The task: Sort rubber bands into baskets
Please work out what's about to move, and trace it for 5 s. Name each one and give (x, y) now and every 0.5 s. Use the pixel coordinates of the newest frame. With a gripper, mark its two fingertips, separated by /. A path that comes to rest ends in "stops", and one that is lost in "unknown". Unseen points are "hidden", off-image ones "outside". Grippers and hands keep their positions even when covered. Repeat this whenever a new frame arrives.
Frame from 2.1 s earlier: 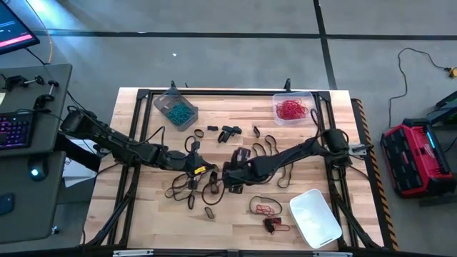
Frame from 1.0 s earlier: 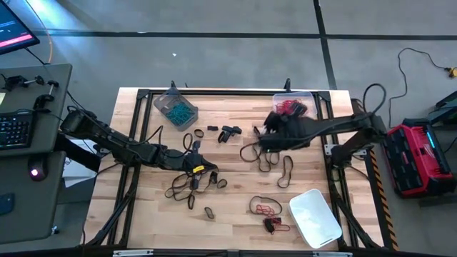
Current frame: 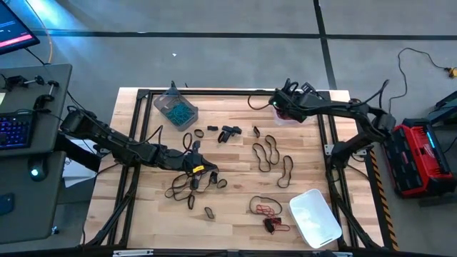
robot's right gripper: (294, 96)/(294, 96) (288, 98)/(293, 94) (277, 103)/(278, 102) (265, 144)/(265, 144) (266, 180)/(266, 180) (264, 203)/(264, 197) (262, 207)/(262, 203) (259, 209)/(259, 205) (263, 207)/(263, 203) (264, 205)/(264, 204) (264, 201)/(264, 201)

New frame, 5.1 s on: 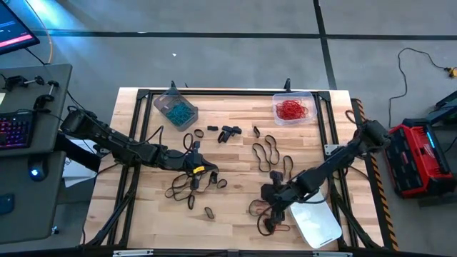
red rubber band: (265, 204) hidden hidden hidden (287, 111) stops
robot's right gripper: (263, 199)/(263, 199) (267, 170)/(267, 170) (287, 119)/(287, 119) (309, 93)/(309, 93) (304, 96)/(304, 96) (299, 100)/(302, 98) (286, 108)/(289, 106) (272, 143)/(272, 143) (269, 175)/(269, 175) (260, 205)/(261, 201) (262, 216)/(263, 207)

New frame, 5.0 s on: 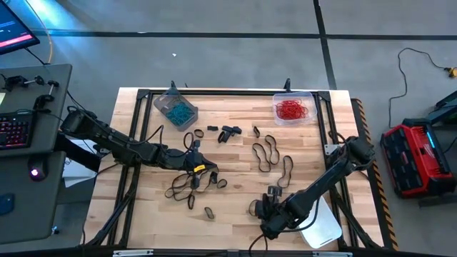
robot's right gripper: (262, 216)/(263, 207) (263, 218)/(264, 211) (265, 216)/(266, 214) (266, 215)/(266, 215) (266, 213)/(266, 213) (267, 206)/(267, 206) stops

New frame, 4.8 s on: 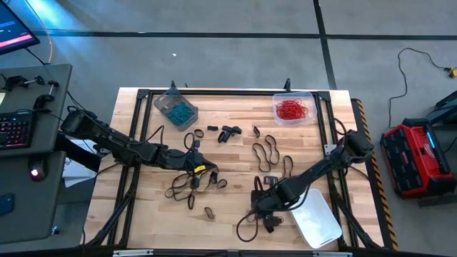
robot's right gripper: (264, 205)/(264, 205) (263, 209)/(263, 208) (259, 218)/(258, 211) (259, 219)/(257, 213) (258, 218)/(257, 213) (257, 215)/(257, 214) (258, 216)/(258, 216) (262, 225)/(261, 219) stops

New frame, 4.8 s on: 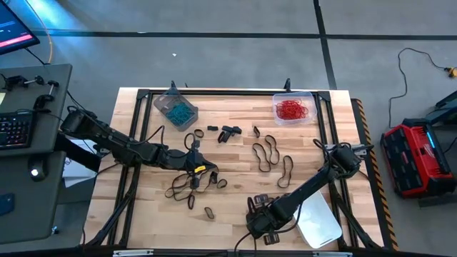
robot's right gripper: (261, 225)/(259, 220) (259, 223)/(258, 222) (261, 218)/(261, 218) (264, 178)/(264, 178) (286, 118)/(286, 118) (299, 90)/(299, 90) (303, 86)/(303, 86) (297, 102)/(297, 102) (292, 102)/(296, 100) (273, 114)/(273, 114) (260, 170)/(260, 170)

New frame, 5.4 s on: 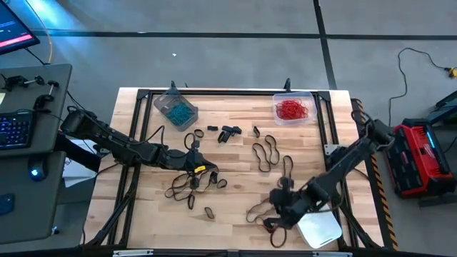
red rubber band: (273, 223) (273, 223) (273, 223) (273, 223) (271, 223) hidden hidden hidden (285, 111) stops
robot's right gripper: (271, 207)/(272, 202) (281, 218)/(281, 212) (282, 220)/(282, 215) (281, 220)/(280, 215) (279, 220)/(279, 220) (272, 202)/(272, 202) (274, 160)/(274, 160) (287, 110)/(287, 110) (295, 100)/(295, 100) (287, 103)/(291, 100) (277, 135)/(277, 134)

